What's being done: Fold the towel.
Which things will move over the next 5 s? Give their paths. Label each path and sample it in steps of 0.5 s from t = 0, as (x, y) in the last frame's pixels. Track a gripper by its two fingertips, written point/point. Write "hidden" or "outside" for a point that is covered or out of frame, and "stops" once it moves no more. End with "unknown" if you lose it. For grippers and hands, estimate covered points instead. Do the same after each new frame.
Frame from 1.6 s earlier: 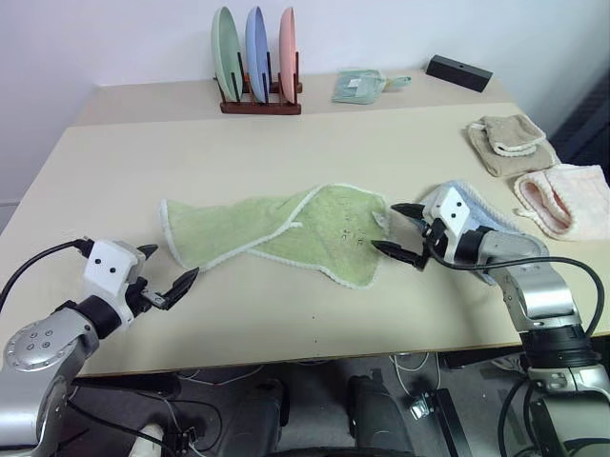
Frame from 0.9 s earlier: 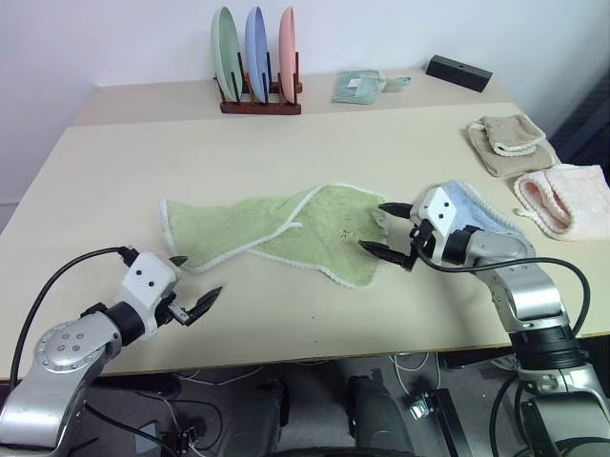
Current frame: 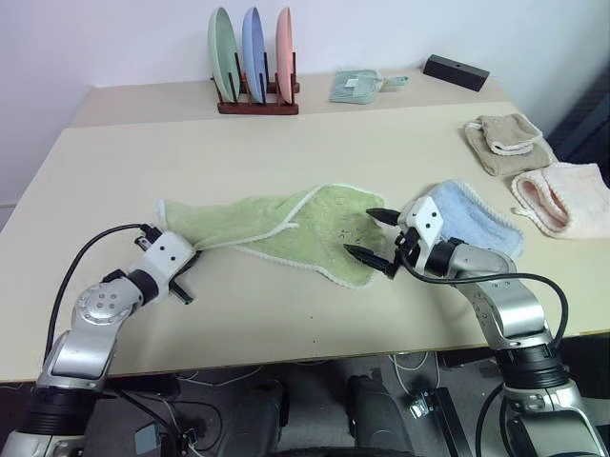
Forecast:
green towel: (283, 229) (276, 236) (268, 230) (261, 172) (245, 130) (260, 219) (261, 242) (261, 241) (261, 241) (261, 241) (272, 239)
left gripper: (197, 247)/(202, 249) (172, 261)/(177, 263) (146, 252)/(151, 254) (120, 150)/(123, 154) (99, 140)/(103, 143) (131, 240)/(134, 243) (136, 240)/(140, 243) (133, 234)/(149, 241) (106, 221)/(146, 231) (218, 228)/(249, 252) (262, 232)/(290, 262)
right gripper: (365, 211)/(343, 245) (364, 193)/(347, 224) (367, 166)/(356, 191) (388, 105)/(384, 113) (390, 102)/(389, 108) (382, 199)/(380, 205) (376, 204)/(374, 211) (373, 192)/(368, 204) (396, 177)/(381, 205) (364, 221)/(363, 235) (369, 225)/(373, 231)

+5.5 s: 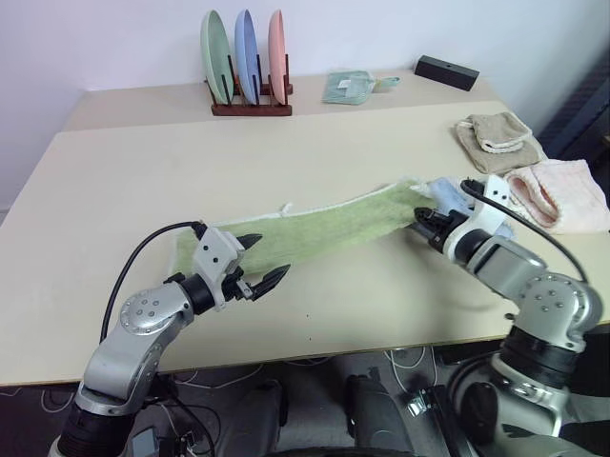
green towel: (299, 234) (266, 239) (260, 241) (260, 240) (261, 240) (261, 241) (263, 241) (245, 237) (211, 231) (236, 238) (230, 239)
left gripper: (263, 235)/(291, 265) (268, 233)/(295, 263) (261, 243)/(290, 270) (246, 237)/(275, 263) (216, 247)/(248, 263) (194, 275)/(227, 275) (190, 275)/(209, 260) (166, 234)/(172, 228) (144, 204)/(150, 201) (259, 246)/(267, 252) (227, 232)/(252, 253)
right gripper: (414, 209)/(416, 215) (319, 236)/(317, 242) (295, 254)/(293, 260) (295, 232)/(290, 253) (303, 224)/(301, 232) (304, 219)/(297, 233) (302, 186)/(285, 231) (299, 199)/(286, 246) (310, 210)/(297, 255) (313, 211)/(299, 255) (316, 208)/(300, 250)

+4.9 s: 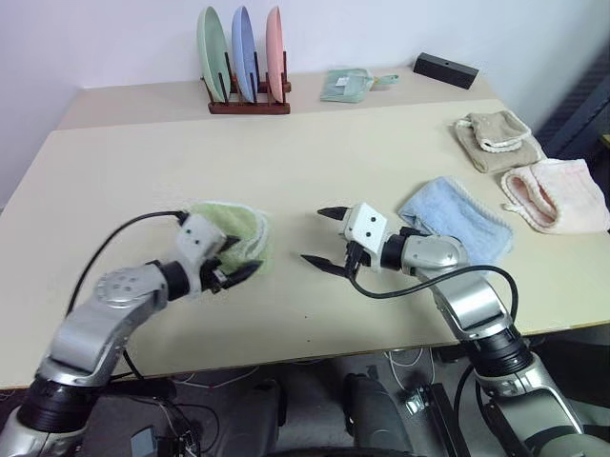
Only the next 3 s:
green towel: (229, 239) (229, 241) (228, 243) (228, 243) (232, 242) (160, 248) (69, 256)
left gripper: (241, 238)/(263, 261) (221, 235)/(239, 249) (213, 237)/(223, 243) (203, 239)/(210, 237) (187, 253)/(205, 239) (130, 257)/(140, 250) (49, 267)/(54, 266)
right gripper: (316, 211)/(300, 254) (295, 220)/(284, 249) (269, 235)/(263, 248) (264, 231)/(258, 246) (281, 222)/(268, 270) (284, 221)/(270, 269) (288, 220)/(273, 267)

